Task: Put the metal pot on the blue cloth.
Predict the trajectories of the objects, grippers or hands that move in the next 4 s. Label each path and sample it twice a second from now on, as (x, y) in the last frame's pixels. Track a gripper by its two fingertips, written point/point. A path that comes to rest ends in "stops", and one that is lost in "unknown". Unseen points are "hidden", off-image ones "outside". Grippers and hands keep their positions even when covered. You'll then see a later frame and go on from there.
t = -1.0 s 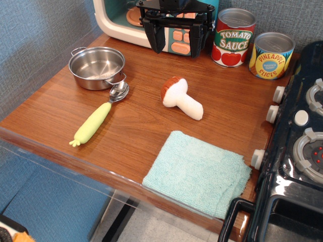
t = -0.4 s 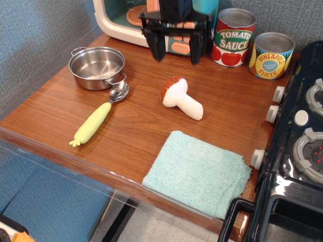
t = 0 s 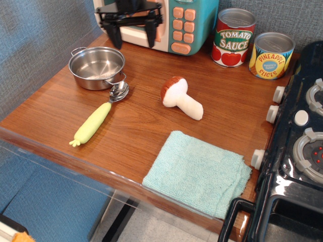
small metal pot: (97, 68) (97, 68) (97, 68) (108, 60) (122, 44) (157, 85) (185, 132) (180, 148) (185, 160)
black robot gripper: (118, 48)/(151, 47) (112, 65)/(144, 65) (117, 77)/(143, 78) (130, 64)/(143, 65) (145, 43)/(152, 44) (183, 95)/(190, 98) (210, 154)/(217, 158) (200, 168)/(211, 175) (198, 162)/(229, 182)

